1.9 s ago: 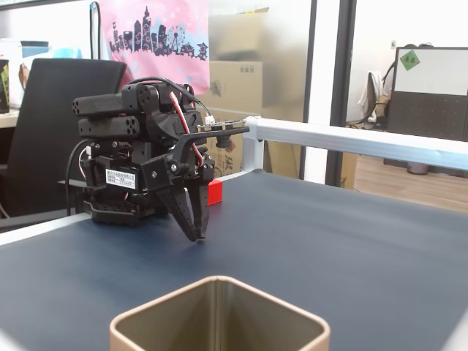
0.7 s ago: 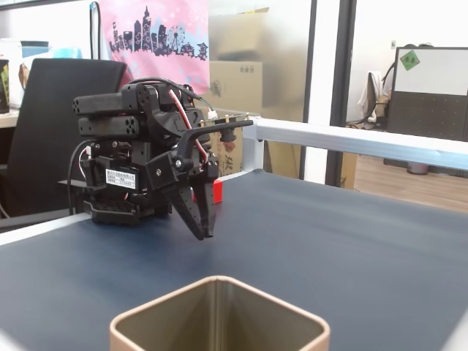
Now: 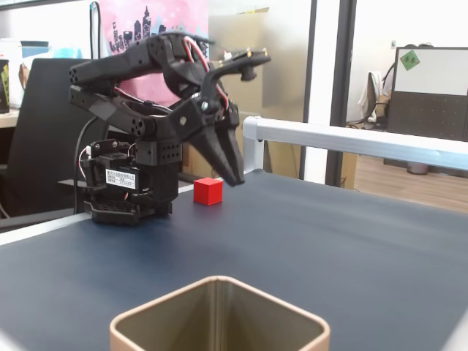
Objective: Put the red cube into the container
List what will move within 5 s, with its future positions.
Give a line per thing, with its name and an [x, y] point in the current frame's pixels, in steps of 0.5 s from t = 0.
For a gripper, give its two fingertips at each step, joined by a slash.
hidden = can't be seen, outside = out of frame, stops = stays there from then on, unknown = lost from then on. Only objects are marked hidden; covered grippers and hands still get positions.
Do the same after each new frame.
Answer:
black robot gripper: [233, 185]/[241, 182] [242, 159]/[243, 157] [235, 159]/[225, 151] [228, 159]/[207, 144] [214, 172]/[185, 156] [207, 183]/[176, 164] [209, 189]/[179, 168] [215, 191]/[186, 170] [222, 190]/[192, 171] [223, 190]/[199, 177] [222, 191]/[205, 181]

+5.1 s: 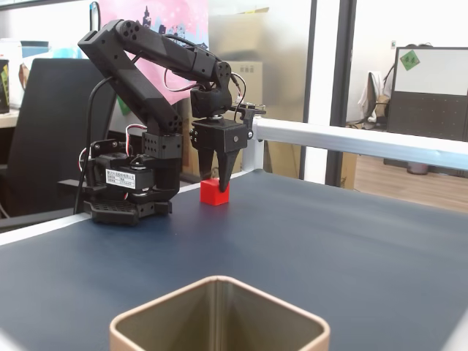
red cube: [214, 192] [217, 193] [233, 179] [251, 163] [252, 154] [233, 183] [216, 224] [212, 266] [214, 268] hidden hidden
black robot gripper: [222, 192]/[206, 181] [226, 193]/[210, 182] [232, 177]/[234, 168] [240, 158]/[262, 152] [229, 147]/[272, 144] [202, 173]/[266, 174] [175, 213]/[256, 216] [171, 257]/[253, 258] [171, 258]/[257, 259] [174, 252]/[297, 243] [178, 245]/[335, 214]

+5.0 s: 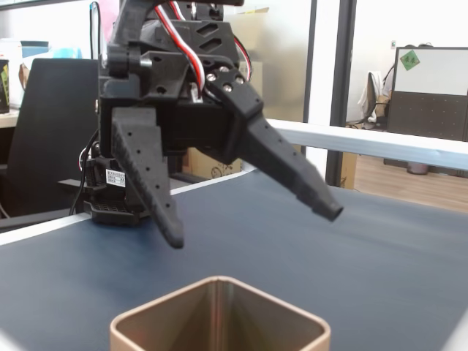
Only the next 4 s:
black robot gripper: [178, 245]/[335, 214] [179, 241]/[331, 215] [237, 197]/[258, 197] [283, 156]/[297, 154] [257, 188]/[267, 186] [231, 217]/[239, 214] [210, 230]/[218, 227] [193, 241]/[201, 238] [193, 241]/[201, 238]

